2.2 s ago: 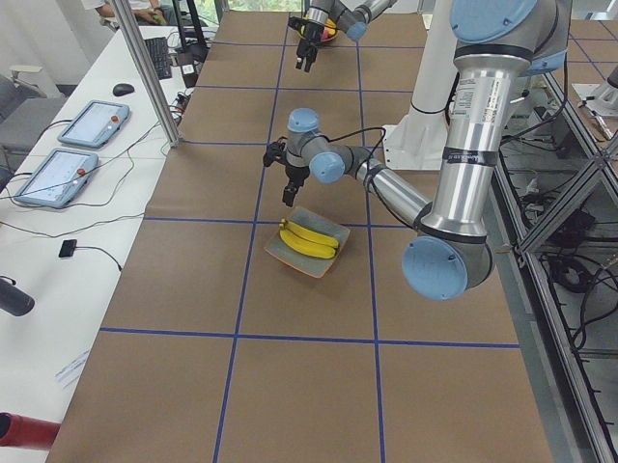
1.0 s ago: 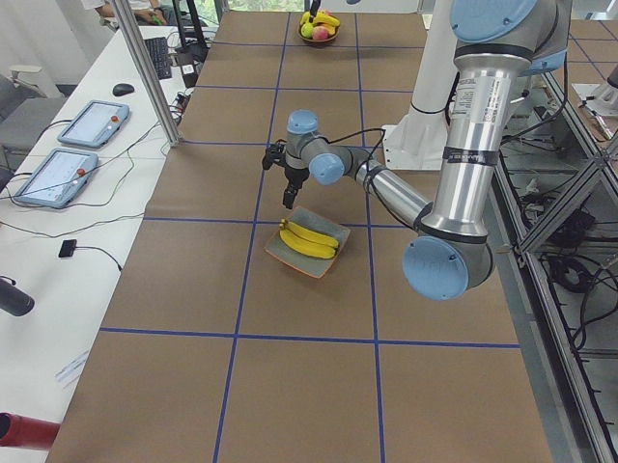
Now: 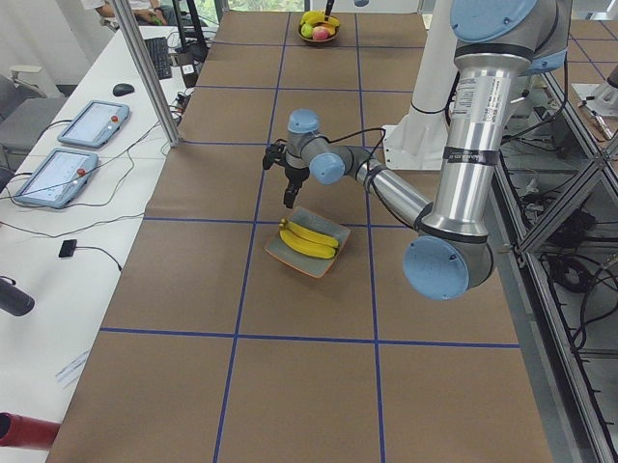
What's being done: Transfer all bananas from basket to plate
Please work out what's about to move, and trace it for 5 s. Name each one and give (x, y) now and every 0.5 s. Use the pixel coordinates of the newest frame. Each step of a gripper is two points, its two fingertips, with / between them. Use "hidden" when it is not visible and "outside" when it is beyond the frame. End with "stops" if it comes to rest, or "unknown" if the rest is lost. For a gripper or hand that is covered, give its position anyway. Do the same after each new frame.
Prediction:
curved yellow banana: (318, 18) (318, 18) (317, 18) (316, 17) (308, 14) (300, 12) (291, 9) (275, 28) (270, 47) (273, 65) (290, 84)
robot's left gripper: (290, 207)/(299, 188) (290, 205)/(299, 186) (290, 204)/(299, 185) (290, 203)/(299, 184) (291, 203)/(299, 184) (291, 200)/(299, 180) (286, 191)/(294, 172) (276, 174)/(282, 154) (273, 153)/(276, 132) (270, 140)/(271, 117) (274, 125)/(275, 102)
robot's right gripper: (328, 20)/(330, 11) (329, 21)/(332, 14) (330, 22)/(331, 18) (328, 22)/(330, 19) (327, 18)/(328, 15) (318, 10)/(319, 7) (303, 12)/(304, 10) (284, 28)/(287, 28) (278, 49)/(281, 51) (283, 69)/(287, 72) (299, 84)/(302, 87)

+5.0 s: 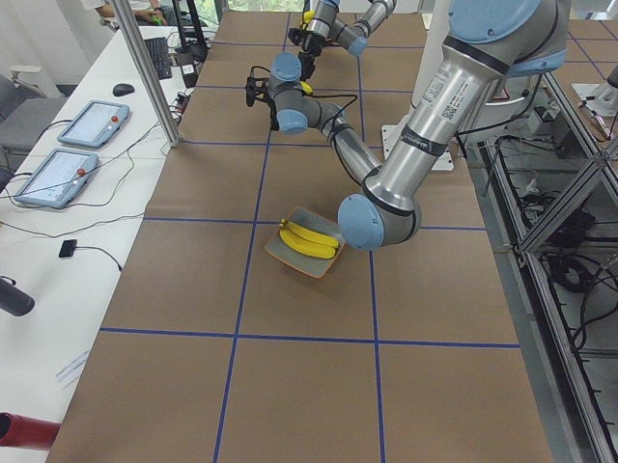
curved yellow banana: (292, 85) hidden hidden (300, 101) (301, 101) (301, 101) (303, 102) (288, 122) (279, 153) (279, 191) (281, 230)
robot's left gripper: (274, 125)/(276, 101) (282, 116)/(283, 92) (291, 111)/(291, 87) (298, 110)/(296, 87) (300, 109)/(298, 87) (302, 104)/(300, 93) (302, 103)/(300, 94) (287, 121)/(286, 111) (274, 161)/(276, 152) (276, 211)/(279, 203) (282, 240)/(286, 233)
robot's right gripper: (300, 85)/(303, 88) (315, 96)/(316, 99) (317, 100)/(318, 103) (316, 99)/(317, 103) (317, 100)/(318, 103) (317, 99)/(318, 102) (317, 89)/(319, 97) (313, 82)/(316, 89) (306, 82)/(310, 88) (303, 85)/(307, 90) (302, 88)/(307, 92)

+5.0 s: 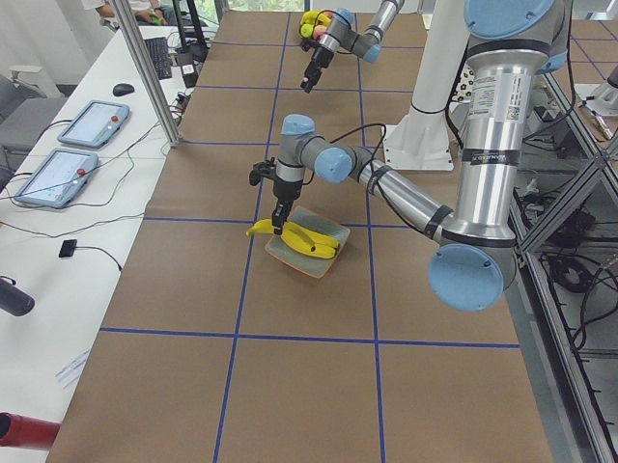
curved yellow banana: (281, 232) (289, 243) (295, 249) (298, 251) (302, 252) stops
robot's left gripper: (282, 241)/(286, 234) (289, 247)/(294, 241) (294, 251)/(298, 245) (293, 255)/(299, 247) (287, 243)/(298, 229) (287, 211)/(298, 195) (291, 203)/(300, 186) stops
robot's right gripper: (302, 88)/(307, 92) (302, 89)/(306, 93) (302, 89)/(306, 93) (301, 89)/(306, 93) (301, 87)/(305, 91) (300, 78)/(305, 81) (300, 64)/(304, 62) (297, 41)/(301, 36) (308, 24)/(310, 17) (322, 16)/(322, 9) (326, 18)/(325, 11)

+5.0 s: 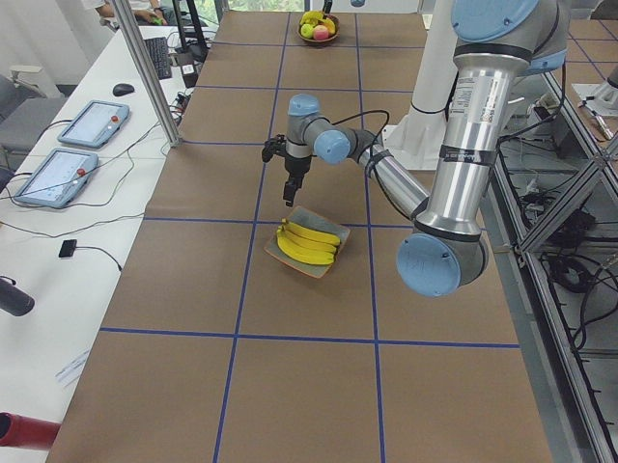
greenish yellow banana: (320, 19) (319, 19) (317, 18) (315, 15) (309, 8) (300, 10) (285, 25) (271, 41) (263, 55) (268, 68) (279, 82)
robot's left gripper: (290, 206)/(298, 189) (290, 206)/(298, 189) (290, 205)/(298, 188) (290, 204)/(298, 187) (290, 203)/(298, 186) (286, 197)/(294, 180) (280, 175)/(285, 156) (272, 155)/(273, 134) (269, 140)/(270, 117) (269, 127)/(269, 103) (271, 114)/(270, 89)
robot's right gripper: (326, 18)/(325, 11) (325, 19)/(324, 12) (323, 18)/(323, 15) (320, 14)/(320, 11) (319, 8)/(318, 6) (306, 1)/(306, 1) (290, 7)/(291, 8) (272, 32)/(274, 32) (269, 53)/(272, 54) (277, 66)/(280, 69) (286, 75)/(289, 78)

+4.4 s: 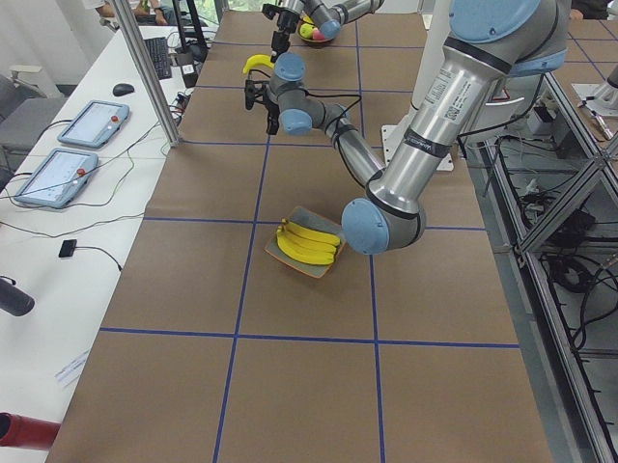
greenish yellow banana: (265, 64) (276, 78) (285, 88) (290, 93) (296, 98) (298, 100) (299, 100) (299, 100) (305, 118) (312, 137) (318, 157)
robot's left gripper: (269, 131)/(269, 107) (270, 117)/(269, 92) (275, 107)/(274, 82) (281, 103)/(280, 79) (286, 106)/(285, 83) (290, 107)/(289, 84) (292, 105)/(291, 84) (292, 100)/(291, 91) (293, 104)/(292, 95) (300, 131)/(299, 123) (309, 157)/(309, 151)
robot's right gripper: (274, 63)/(277, 65) (283, 72)/(286, 75) (294, 83)/(296, 87) (303, 92)/(304, 95) (306, 94)/(305, 97) (304, 94)/(303, 97) (306, 95)/(305, 97) (306, 95)/(305, 98) (309, 86)/(307, 92) (307, 84)/(306, 89) (304, 84)/(303, 88)

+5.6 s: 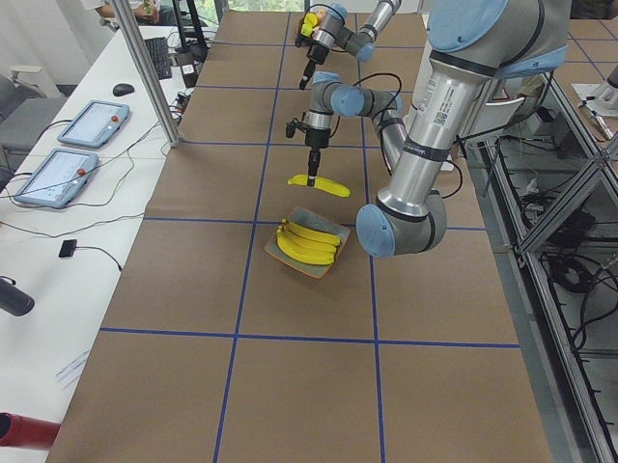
greenish yellow banana: (320, 185) (316, 197) (316, 205) (316, 212) (317, 218) (319, 222) stops
robot's left gripper: (310, 184)/(311, 181) (308, 199)/(308, 196) (306, 206)/(307, 204) (307, 216)/(308, 215) (308, 221)/(308, 219) (308, 222)/(308, 220) (307, 221)/(308, 217) (299, 209)/(301, 203) (288, 183)/(292, 169) (269, 178)/(277, 161) (244, 205)/(258, 185)
robot's right gripper: (302, 85)/(302, 88) (299, 84)/(300, 87) (299, 84)/(300, 86) (299, 84)/(300, 87) (299, 84)/(300, 87) (299, 84)/(300, 87) (299, 83)/(300, 86) (298, 81)/(299, 84) (295, 70)/(295, 72) (294, 48)/(293, 45) (287, 33)/(285, 27)

